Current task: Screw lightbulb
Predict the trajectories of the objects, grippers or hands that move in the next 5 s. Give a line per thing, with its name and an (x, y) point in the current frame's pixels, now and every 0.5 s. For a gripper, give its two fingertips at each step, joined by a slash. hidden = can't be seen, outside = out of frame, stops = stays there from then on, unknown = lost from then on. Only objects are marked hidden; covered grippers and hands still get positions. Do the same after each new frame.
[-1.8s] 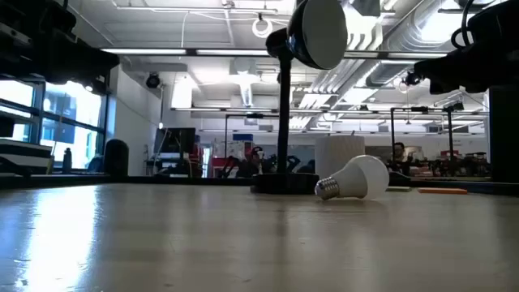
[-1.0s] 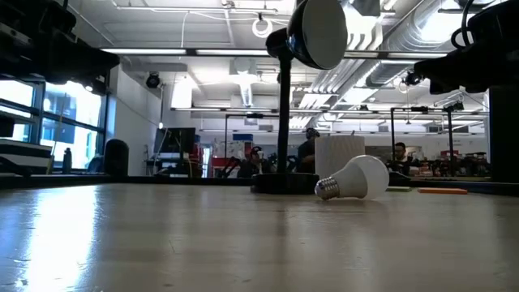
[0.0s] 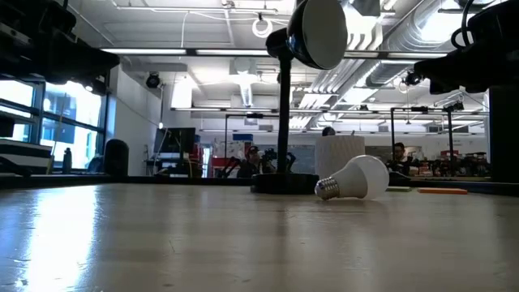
white lightbulb: (355, 178) (355, 178) (355, 178) (355, 178) (355, 178) (355, 178) (351, 168) (347, 159) (342, 149) (336, 80) (374, 30)
robot's left gripper: (119, 63)/(119, 63) (119, 62)/(119, 62) (119, 61)/(119, 61) (119, 61)/(119, 61) (120, 42)/(120, 42) (120, 40)/(120, 40) (120, 40)/(120, 40) (120, 41)/(120, 41) (119, 23)/(119, 23) outside outside
robot's right gripper: (416, 69)/(416, 69) (422, 35)/(421, 35) outside (404, 106)/(401, 109) (393, 122)/(376, 136) (388, 153)/(359, 160) (368, 176)/(336, 181) (370, 177)/(347, 183) (355, 143)/(340, 156) (342, 68)/(337, 88) (383, 17)/(370, 37)

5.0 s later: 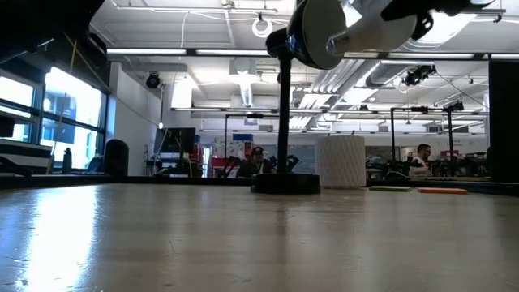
white lightbulb: (374, 30) (372, 28) (369, 25) (368, 26) (367, 19) (363, 2) hidden hidden hidden hidden hidden
black gooseneck desk lamp: (295, 96) (295, 96) (295, 96) (298, 95) (302, 95) (297, 92) (284, 87) stops
robot's left gripper: outside (171, 69)/(171, 69) (227, 105)/(232, 104) (282, 101)/(292, 100) (294, 94)/(302, 94) (291, 86)/(293, 85) (273, 90)/(279, 88) (234, 65)/(239, 64) (269, 70)/(276, 69) (286, 58)/(295, 54) (294, 57)/(295, 54)
robot's right gripper: (383, 17)/(370, 37) outside (375, 15)/(373, 28) (368, 17)/(372, 32) (364, 20)/(369, 31) outside outside outside outside outside outside

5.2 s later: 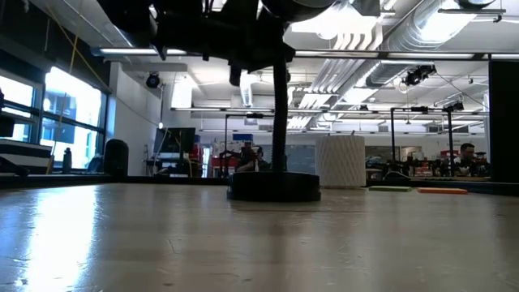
black gooseneck desk lamp: (281, 84) (286, 84) (286, 84) (287, 84) (287, 84) (295, 84) (306, 84) (308, 84) stops
robot's left gripper: (292, 60)/(294, 57) (297, 59)/(298, 56) (281, 79)/(289, 65) (242, 73)/(245, 67) (255, 61)/(251, 52) (267, 38)/(257, 29) (262, 21)/(253, 11) (267, 39)/(258, 26) (283, 39)/(271, 18) (287, 32)/(274, 12) (291, 36)/(277, 12)

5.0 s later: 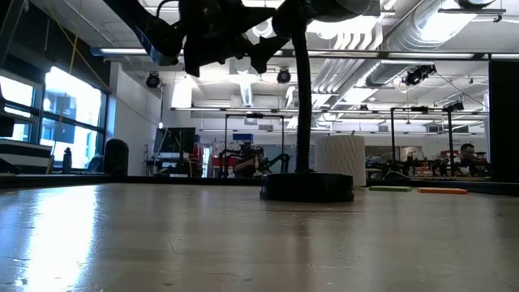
black gooseneck desk lamp: (311, 84) (315, 84) (307, 84) (302, 84) (299, 84) (300, 85) (302, 85) stops
robot's left gripper: (290, 36)/(277, 12) (303, 36)/(290, 13) (308, 22)/outside (303, 12)/outside (299, 16)/outside (300, 20)/(282, 1) (303, 18)/outside (301, 14)/outside stops
robot's right gripper: outside outside outside outside outside (309, 5)/outside (299, 9)/(308, 11) outside/(311, 17) outside/(310, 15) outside/(312, 13) outside/(313, 14)

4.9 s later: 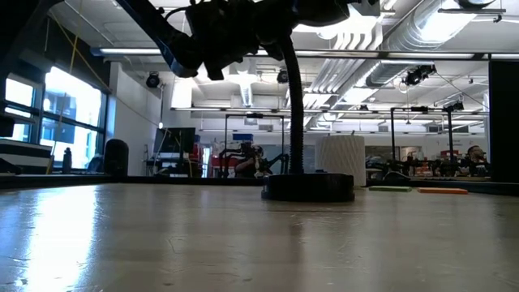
black gooseneck desk lamp: (304, 85) (307, 85) (310, 85) (304, 84) (284, 81) (286, 83) (287, 83) (289, 83) (291, 84) stops
robot's left gripper: (301, 12)/outside (299, 9)/outside (301, 11)/outside (299, 9)/outside outside (293, 2)/outside stops
robot's right gripper: outside/(313, 13) outside/(316, 15) outside/(333, 22) outside outside outside outside outside outside outside outside/(307, 1)

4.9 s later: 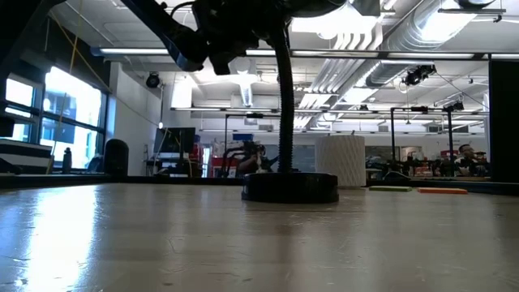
robot's left gripper: outside (298, 2)/outside (299, 5)/outside (299, 5)/outside (300, 6)/outside (301, 8)/outside (301, 8)/outside (296, 14)/(274, 0) (293, 15)/(269, 0) (295, 15)/outside (296, 15)/outside
robot's right gripper: outside outside outside outside outside outside (299, 0)/(315, 12) outside outside outside outside

